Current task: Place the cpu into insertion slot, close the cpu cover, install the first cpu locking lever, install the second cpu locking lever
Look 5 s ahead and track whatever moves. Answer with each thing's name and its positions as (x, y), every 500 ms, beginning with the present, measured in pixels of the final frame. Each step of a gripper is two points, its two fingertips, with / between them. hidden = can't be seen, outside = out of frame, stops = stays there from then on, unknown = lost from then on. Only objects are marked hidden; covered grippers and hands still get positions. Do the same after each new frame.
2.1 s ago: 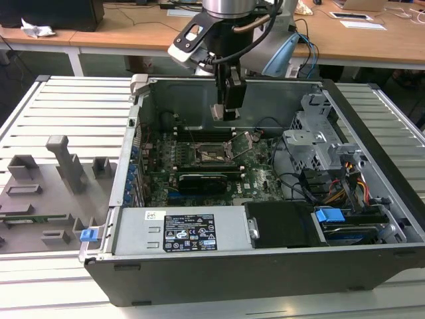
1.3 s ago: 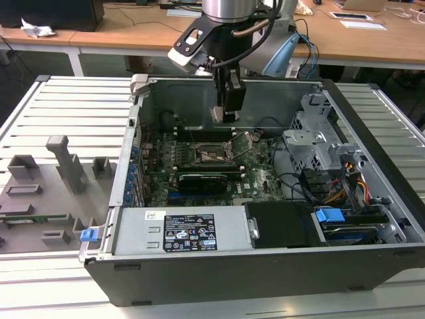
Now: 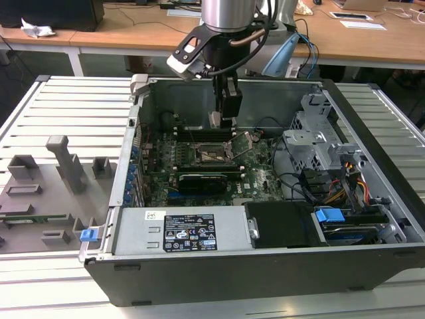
silver CPU chip: (222, 120) (222, 122) (221, 124) (221, 126) (220, 129) (220, 132) (219, 134) (219, 134) (219, 135) stops
gripper: (225, 128)/(221, 114) (225, 129)/(221, 115) (225, 130)/(220, 116) (224, 134)/(220, 120) (223, 138)/(219, 123) (223, 141)/(219, 127) (222, 143)/(219, 129) (222, 144)/(219, 130) (222, 145)/(218, 131) stops

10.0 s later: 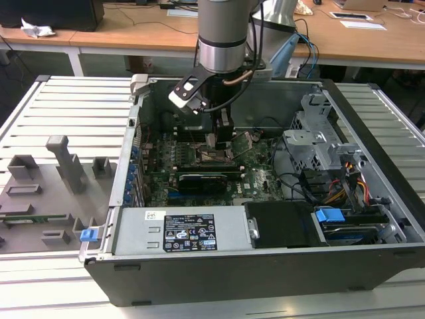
silver CPU chip: (218, 140) (218, 140) (216, 142) (214, 144) (214, 144) (214, 146) (213, 148) (212, 149) stops
gripper: (220, 149)/(217, 136) (220, 149)/(217, 135) (218, 150)/(215, 137) (216, 153)/(214, 139) (216, 154)/(214, 141) (215, 155)/(213, 142) (214, 157)/(213, 143) (214, 158)/(213, 145) stops

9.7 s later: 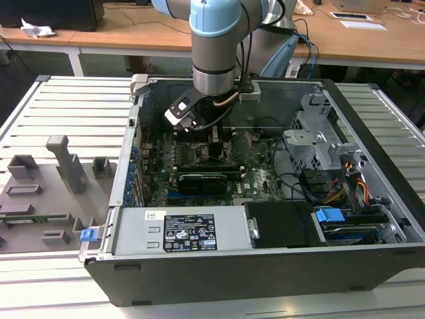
gripper: (214, 161)/(212, 148) (214, 161)/(212, 148) (214, 161)/(212, 149) (214, 161)/(211, 148) (214, 161)/(211, 148) (214, 162)/(211, 147) (214, 161)/(211, 146) (214, 158)/(212, 147) (213, 154)/(212, 151) stops

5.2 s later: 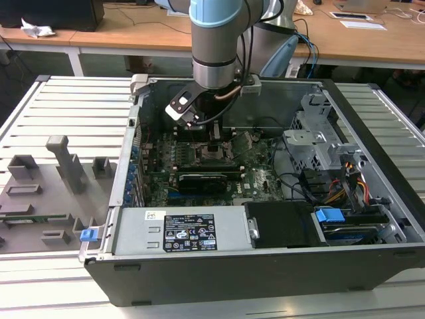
gripper: (213, 151)/(213, 151) (213, 151)/(213, 151) (213, 150)/(213, 150) (213, 150)/(213, 150) (213, 150)/(213, 149) (213, 149)/(213, 149) (213, 147)/(213, 147) (214, 144)/(214, 144) (214, 143)/(214, 143) (217, 143)/(217, 143) (218, 143)/(218, 143)

